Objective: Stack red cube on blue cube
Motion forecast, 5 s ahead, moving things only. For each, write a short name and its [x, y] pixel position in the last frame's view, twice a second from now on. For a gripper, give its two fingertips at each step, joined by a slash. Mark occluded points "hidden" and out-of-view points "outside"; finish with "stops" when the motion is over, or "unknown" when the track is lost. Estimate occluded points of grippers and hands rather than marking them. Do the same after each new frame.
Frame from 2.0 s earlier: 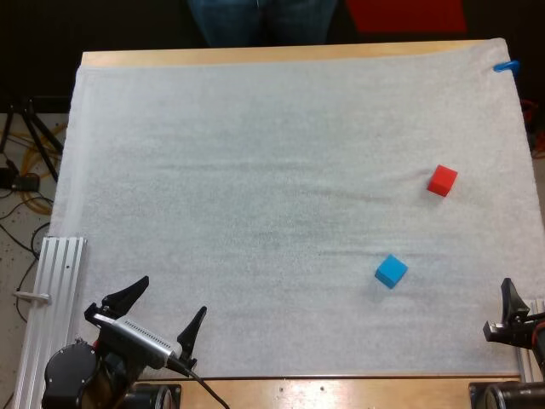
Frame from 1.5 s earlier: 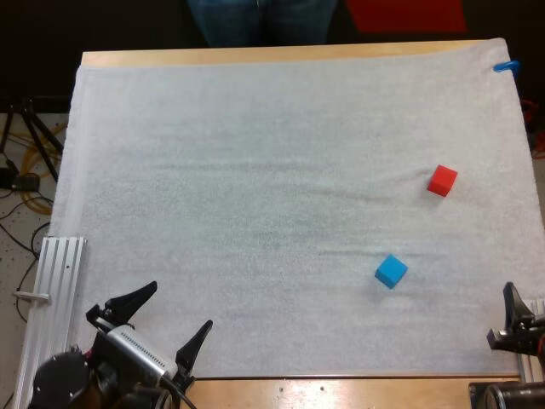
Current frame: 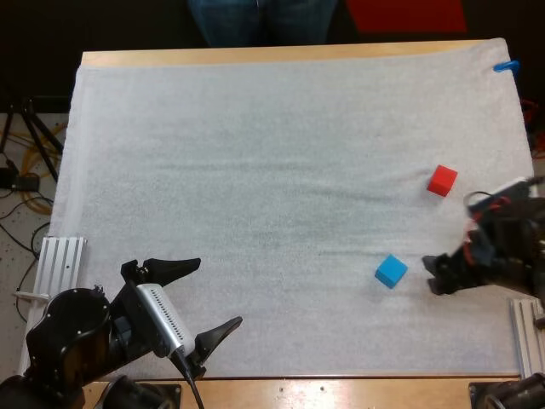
red cube: [442, 181] [442, 181] hidden [442, 181] [442, 181] [442, 180] [444, 174] [446, 181] [423, 209] [412, 242] [397, 258]
robot's right gripper: [430, 262]/[466, 228] [406, 247]/[439, 214] [422, 202]/[462, 181] [431, 164]/[473, 153] [426, 177]/[465, 170] [435, 176]/[457, 174] [441, 164]/[464, 162] [442, 172]/[467, 165] [406, 205]/[428, 193] [409, 237]/[431, 224] [388, 262]/[408, 249]

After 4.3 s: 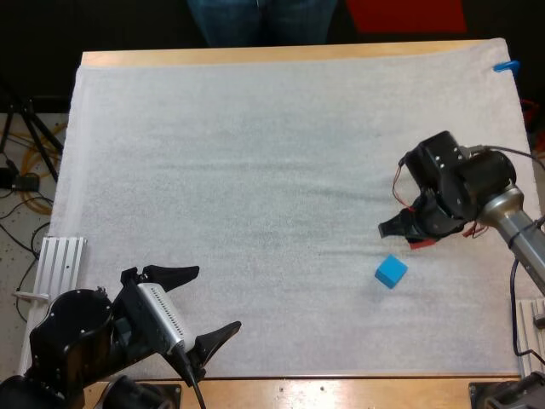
red cube: [422, 233] [399, 256] [395, 261] [395, 265] stops
robot's left gripper: [199, 274]/[237, 322] [199, 274]/[237, 322] [199, 274]/[237, 322] [199, 275]/[237, 323] [199, 275]/[237, 323] [178, 223]/[227, 254] [132, 209]/[188, 226] [104, 256]/[169, 283] [110, 331]/[173, 359] [130, 296]/[187, 321] [142, 283]/[194, 302]
robot's right gripper: [410, 230]/[431, 218] [390, 255]/[409, 241] [385, 261]/[405, 248] [384, 267]/[407, 254] [380, 245]/[417, 225] [445, 195]/[488, 181] [515, 191]/outside [520, 263]/outside [516, 312]/outside [506, 293]/outside [492, 290]/[543, 279]

